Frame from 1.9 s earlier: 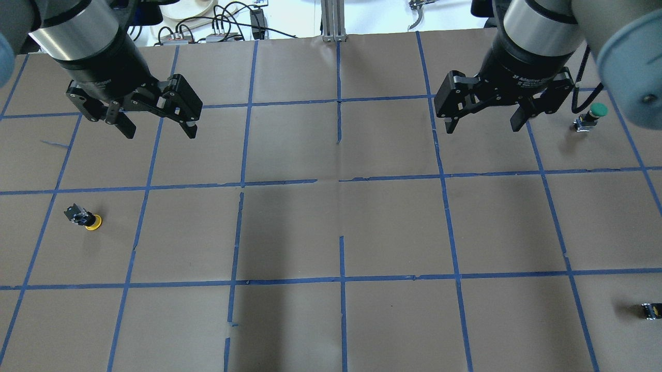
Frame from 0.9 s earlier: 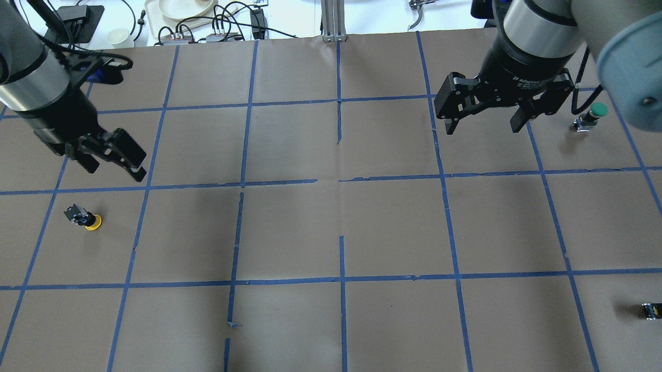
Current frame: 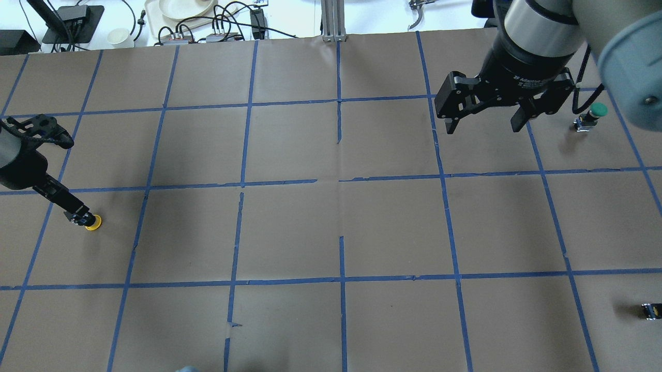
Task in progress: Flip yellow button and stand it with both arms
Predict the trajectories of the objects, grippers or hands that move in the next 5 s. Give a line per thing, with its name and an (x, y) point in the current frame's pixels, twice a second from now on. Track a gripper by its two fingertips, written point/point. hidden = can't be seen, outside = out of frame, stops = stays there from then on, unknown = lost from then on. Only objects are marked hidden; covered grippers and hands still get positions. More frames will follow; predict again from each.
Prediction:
yellow push button: (83, 217) (83, 217) (83, 217) (83, 217) (83, 216) (98, 207) (166, 186) (235, 165) (300, 141) (350, 118) (367, 110)
robot's left gripper: (57, 192)/(83, 211) (59, 200)/(78, 224) (65, 201)/(81, 226) (71, 201)/(85, 225) (74, 207)/(82, 220) (88, 199)/(95, 209) (155, 185)/(162, 189) (229, 171)/(231, 167) (294, 145)/(293, 134) (349, 126)/(348, 111) (359, 120)/(358, 104)
robot's right gripper: (451, 128)/(511, 127) (453, 127)/(513, 126) (455, 128)/(516, 126) (455, 128)/(516, 127) (454, 128)/(515, 127) (455, 127)/(516, 126) (468, 118)/(530, 120) (479, 105)/(537, 117) (483, 116)/(532, 146) (450, 93)/(481, 147) (421, 66)/(442, 128)

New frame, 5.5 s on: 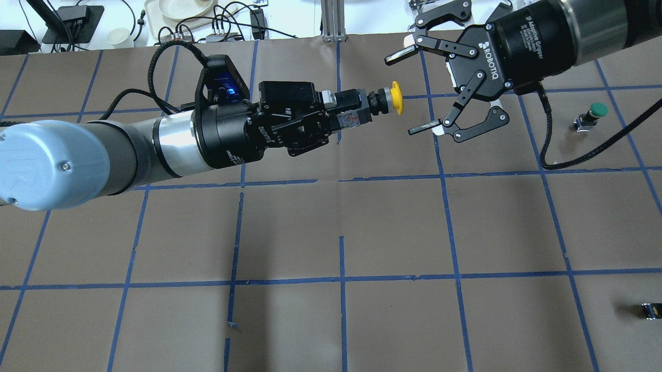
yellow push button: (369, 105) (370, 105) (372, 104) (376, 104) (393, 111) (450, 139) (504, 165) (560, 185) (608, 192) (621, 197) (627, 205)
robot's left gripper: (361, 115)/(360, 99) (363, 114)/(361, 97) (363, 114)/(362, 98) (361, 126)/(360, 100) (349, 127)/(348, 91) (305, 151)/(313, 128) (253, 162)/(268, 156) (212, 160)/(240, 160) (173, 142)/(212, 141) (165, 128)/(211, 126) (169, 127)/(216, 125)
robot's right gripper: (385, 64)/(407, 130) (367, 75)/(390, 136) (366, 92)/(379, 126) (367, 91)/(378, 120) (382, 95)/(393, 120) (443, 132)/(460, 146) (495, 171)/(510, 170) (563, 196)/(568, 184) (611, 201)/(607, 186) (627, 201)/(616, 188) (633, 209)/(622, 196)

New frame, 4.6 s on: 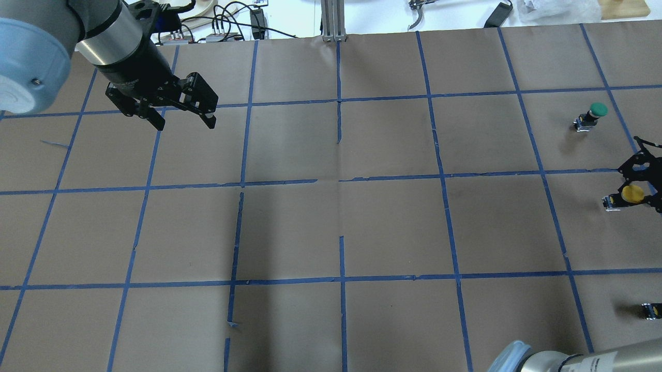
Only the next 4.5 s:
robot's left gripper: (165, 127)/(212, 125) (169, 127)/(216, 124) (169, 126)/(216, 124) (167, 123)/(216, 121) (161, 137)/(211, 134) (154, 136)/(205, 134) stops
robot's right gripper: (629, 203)/(617, 190) (631, 211)/(620, 198) (642, 212)/(620, 184) (656, 185)/(633, 147) (636, 151)/(616, 110) (579, 133)/(570, 92) (508, 129)/(523, 89) (475, 113)/(517, 88) (465, 105)/(521, 101) (461, 101)/(519, 102)

